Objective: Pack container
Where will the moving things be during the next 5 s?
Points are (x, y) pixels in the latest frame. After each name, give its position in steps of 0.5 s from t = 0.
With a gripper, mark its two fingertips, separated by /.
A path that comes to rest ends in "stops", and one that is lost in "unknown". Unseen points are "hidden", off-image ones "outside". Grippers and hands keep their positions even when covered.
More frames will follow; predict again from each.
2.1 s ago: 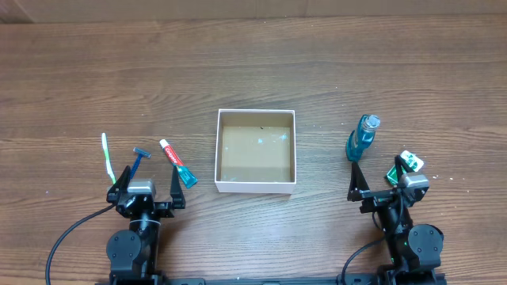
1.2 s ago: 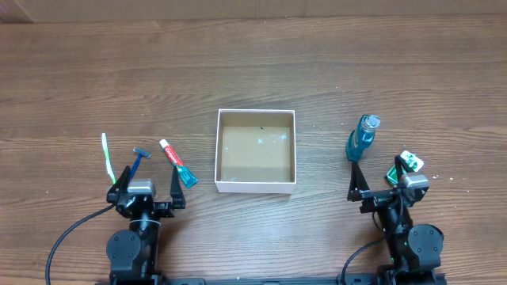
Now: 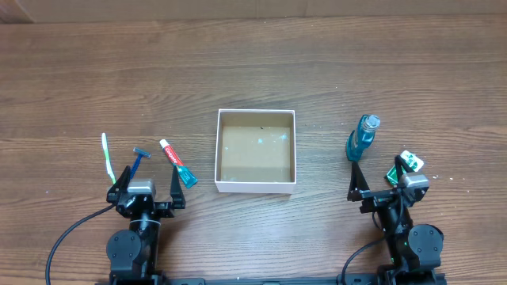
blue mouthwash bottle: (362, 138) (362, 138) (362, 138) (362, 138) (362, 138) (362, 138) (362, 138) (362, 138) (362, 138) (362, 138) (332, 123)
robot's left gripper: (130, 168)/(174, 167) (130, 168)/(174, 167) (132, 168)/(175, 168) (117, 159)/(165, 158) (120, 145)/(168, 143) (126, 144)/(172, 143) stops
robot's right gripper: (355, 162)/(395, 158) (355, 162)/(395, 158) (355, 162)/(395, 158) (364, 141)/(403, 142) (356, 97)/(400, 103) (352, 111)/(394, 117) (346, 124)/(385, 131) (348, 130)/(380, 136) (353, 127)/(375, 132) (357, 129)/(372, 131) (362, 112)/(377, 115)

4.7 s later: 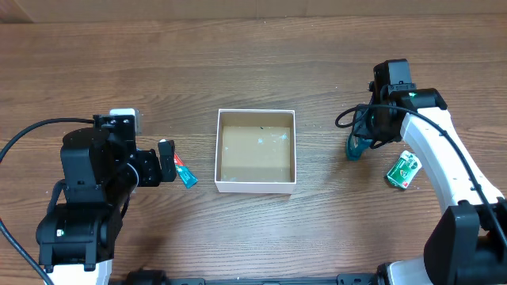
blue mouthwash bottle: (362, 138) (318, 115) (271, 118) (256, 124) (242, 130) stops
robot's right gripper: (357, 129)/(372, 131) (345, 90)/(361, 92) (252, 116)/(267, 115) (239, 120)/(253, 119) (231, 120)/(260, 119) (222, 101)/(264, 93) (359, 77)/(408, 92) (422, 131)/(457, 163) (396, 151)/(427, 176) (393, 160)/(423, 184) (397, 163)/(426, 184)

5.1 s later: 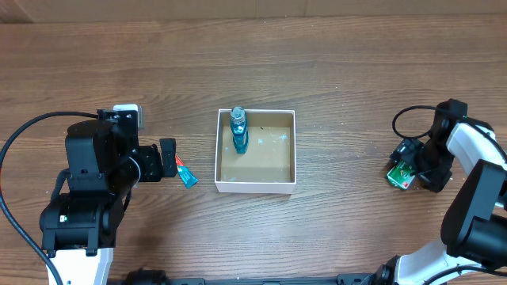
green and white packet: (405, 170) (409, 174) (398, 141) (372, 125) (322, 135) (272, 144) stops
robot's left gripper: (128, 144)/(174, 142) (128, 144)/(174, 142) (128, 144)/(174, 142) (128, 144)/(174, 142) (128, 144)/(174, 142) (128, 144)/(174, 142) (128, 144)/(174, 142) (126, 170)/(170, 159) (150, 171)/(183, 151) (161, 172)/(187, 156) (171, 169)/(177, 165)
robot's right gripper: (395, 165)/(425, 186) (400, 170)/(417, 183) (404, 161)/(419, 172) (326, 116)/(345, 118) (271, 137)/(289, 136) (263, 136)/(288, 134) (286, 92)/(328, 95) (372, 124)/(416, 141) (387, 139)/(427, 159) stops

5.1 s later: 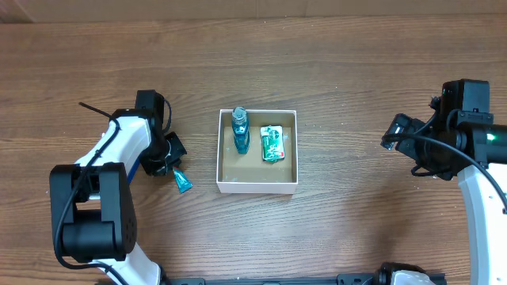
red and teal toothpaste tube: (176, 168) (175, 148) hidden (253, 155) (249, 157) (245, 159) stops
robot's left gripper: (173, 167)/(175, 166) (180, 131)/(181, 130) (247, 127)/(248, 128) (253, 145)/(262, 156) (215, 123)/(241, 137) (111, 144)/(144, 136) (103, 157)/(137, 149) (127, 173)/(155, 167) (134, 175)/(145, 172) (138, 175)/(140, 174) (150, 152)/(152, 152)

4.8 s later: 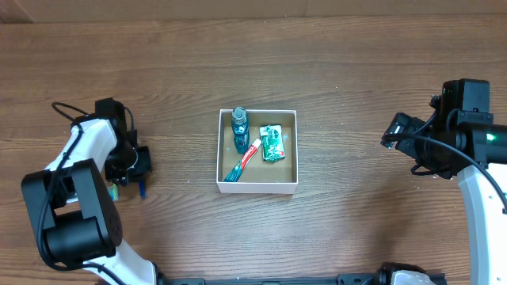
blue razor: (140, 175) hidden hidden hidden (271, 171) stops
green and white toothbrush: (109, 167) (109, 167) (109, 167) (109, 167) (109, 167) (110, 167) (112, 166) (113, 165) (163, 163) (214, 161) (264, 158)
robot's left gripper: (140, 180)/(142, 179) (211, 125)/(213, 126) (256, 152)/(258, 153) (237, 146)/(252, 162) (74, 142)/(121, 127) (94, 177)/(128, 159) (111, 175)/(121, 170) (115, 173)/(117, 172) (145, 124)/(147, 124) (256, 150)/(258, 151) (255, 161)/(256, 162)

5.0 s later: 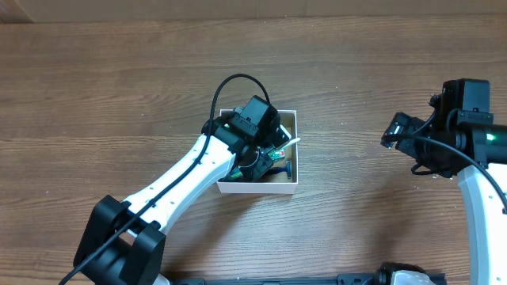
green and white toothbrush: (264, 158) (263, 164) (262, 171) stops
robot's left gripper: (255, 161)/(256, 162) (243, 161)/(256, 175) (227, 124)/(263, 148) (125, 113)/(171, 103) (112, 128)/(157, 113) (113, 193)/(157, 178) (116, 200)/(159, 185) stops
robot's right gripper: (385, 136)/(426, 156) (385, 137)/(426, 156) (384, 129)/(425, 148) (343, 87)/(383, 94) (356, 85)/(399, 95) (376, 157)/(417, 169) (375, 161)/(417, 173) (367, 167)/(409, 169) (351, 164)/(394, 157) stops

